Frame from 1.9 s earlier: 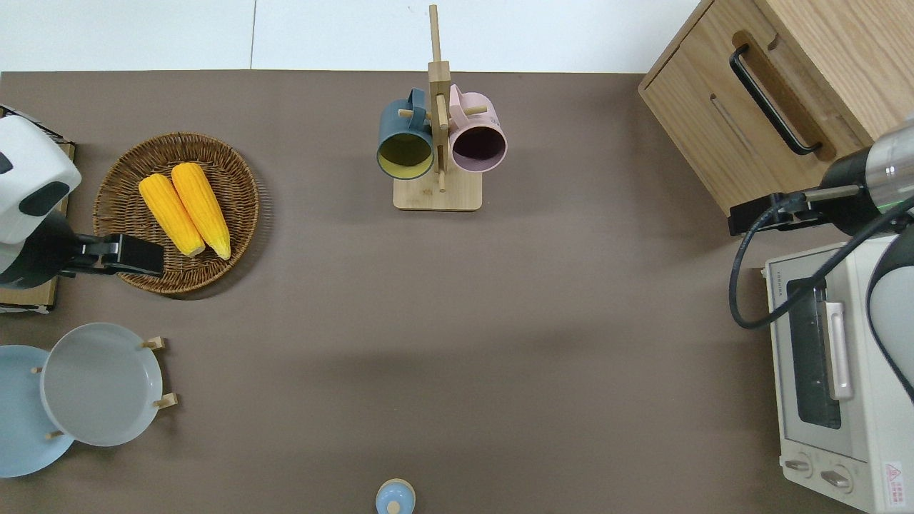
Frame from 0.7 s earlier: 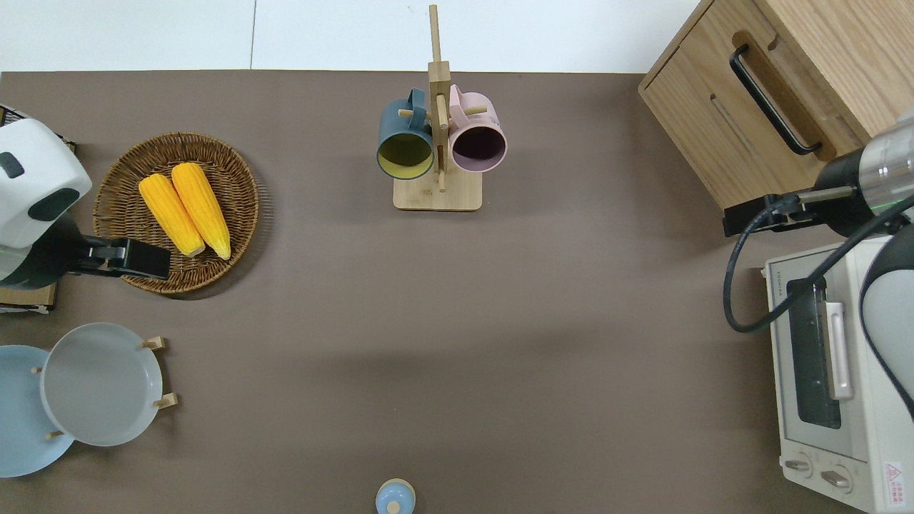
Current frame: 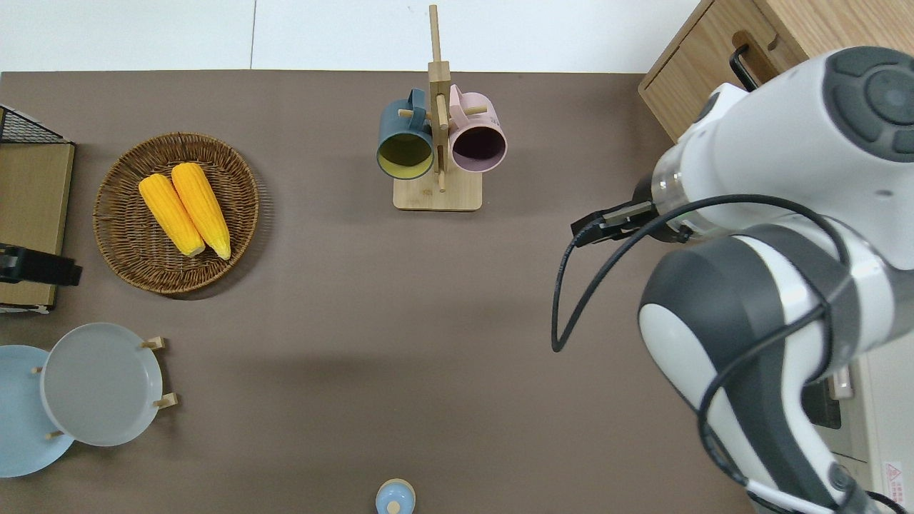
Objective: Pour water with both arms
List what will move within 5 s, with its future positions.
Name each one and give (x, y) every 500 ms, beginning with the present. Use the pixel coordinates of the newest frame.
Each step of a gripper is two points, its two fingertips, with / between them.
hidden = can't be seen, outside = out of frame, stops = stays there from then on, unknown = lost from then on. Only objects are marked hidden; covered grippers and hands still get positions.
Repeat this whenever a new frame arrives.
pink mug: (477, 134) (477, 134) (477, 134) (477, 134) (476, 132) (475, 129) (478, 126) (488, 124) (514, 122) (541, 120) (571, 114)
right gripper: (573, 226)/(577, 240) (507, 199)/(511, 212) (490, 176)/(495, 189) (477, 153)/(483, 167) (472, 142)/(478, 157) (472, 141)/(480, 158) (477, 139)/(486, 157) (490, 138)/(498, 155) (516, 138)/(526, 155) (544, 135)/(554, 152) (573, 129)/(585, 147)

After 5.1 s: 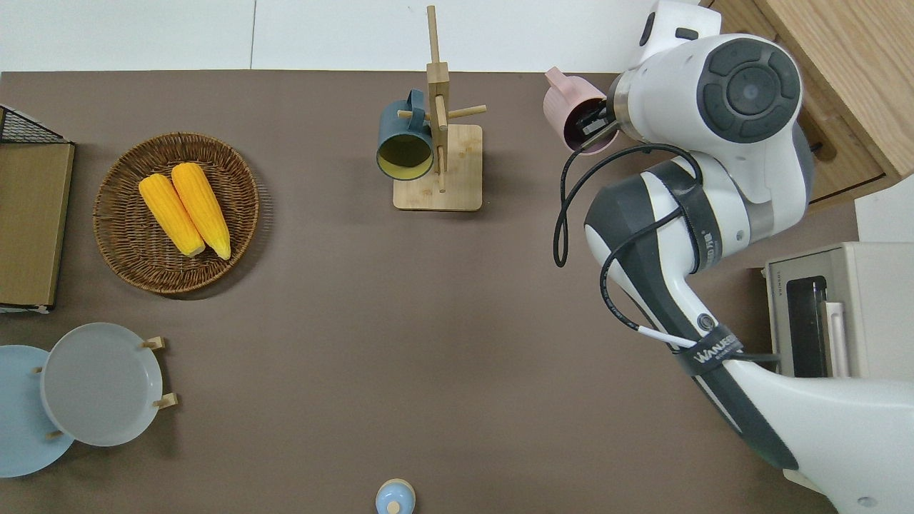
pink mug: (578, 113) (596, 127) (557, 193) (492, 279) (436, 292) (380, 304) (345, 308) (340, 299) stops
white and silver bottle: hidden hidden hidden hidden hidden hidden (58, 239) (91, 250) (118, 261) (128, 268) (149, 274)
left gripper: outside outside outside outside outside outside (98, 246)/(104, 268) (133, 260)/(136, 282) (161, 273)/(161, 294) (171, 280)/(169, 300) (190, 288)/(184, 308)
right gripper: (581, 127)/(593, 146) (597, 139)/(608, 157) (554, 189)/(563, 206) (482, 255)/(490, 269) (427, 268)/(436, 283) (373, 282)/(381, 296) (337, 286)/(346, 300) (332, 278)/(342, 292) (327, 267)/(341, 282) (342, 256)/(358, 272) (383, 248)/(397, 266)

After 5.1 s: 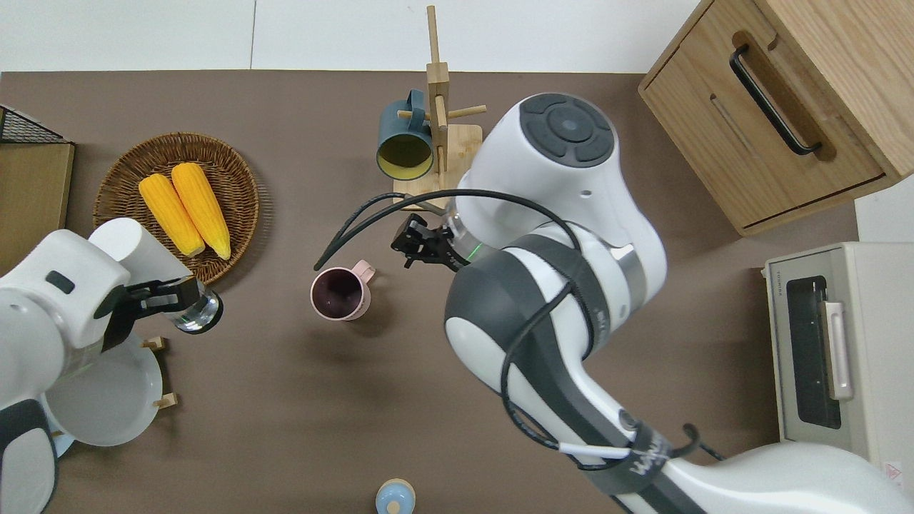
white and silver bottle: (154, 276) (254, 313) (287, 333) (296, 338) (307, 342) (315, 344) (321, 347) (325, 351) stops
left gripper: (196, 290)/(188, 310) (291, 328)/(273, 344) (323, 348)/(300, 361) (331, 356)/(308, 366) (341, 358)/(316, 368) (348, 358)/(322, 368) (354, 357)/(326, 367) (359, 354)/(326, 365) (363, 351)/(327, 363) (364, 347)/(327, 359) (363, 343)/(326, 355)
right gripper: (394, 246)/(407, 264) (563, 225)/(574, 246) (653, 221)/(661, 244) (666, 224)/(673, 247) (678, 227)/(685, 248) (683, 229)/(690, 250) (690, 229)/(697, 250) (701, 226)/(707, 248) (713, 223)/(717, 246) stops

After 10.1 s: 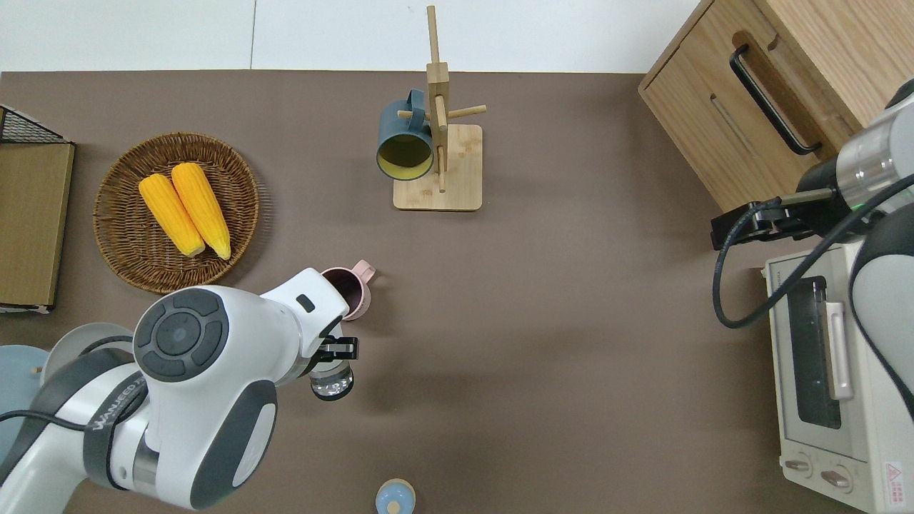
white and silver bottle: (321, 346) (262, 306) (204, 277) (108, 237) (13, 198) hidden hidden hidden hidden hidden hidden
left gripper: (357, 348)/(326, 361) (299, 308)/(277, 324) (251, 278)/(236, 297) outside outside outside outside outside outside outside outside

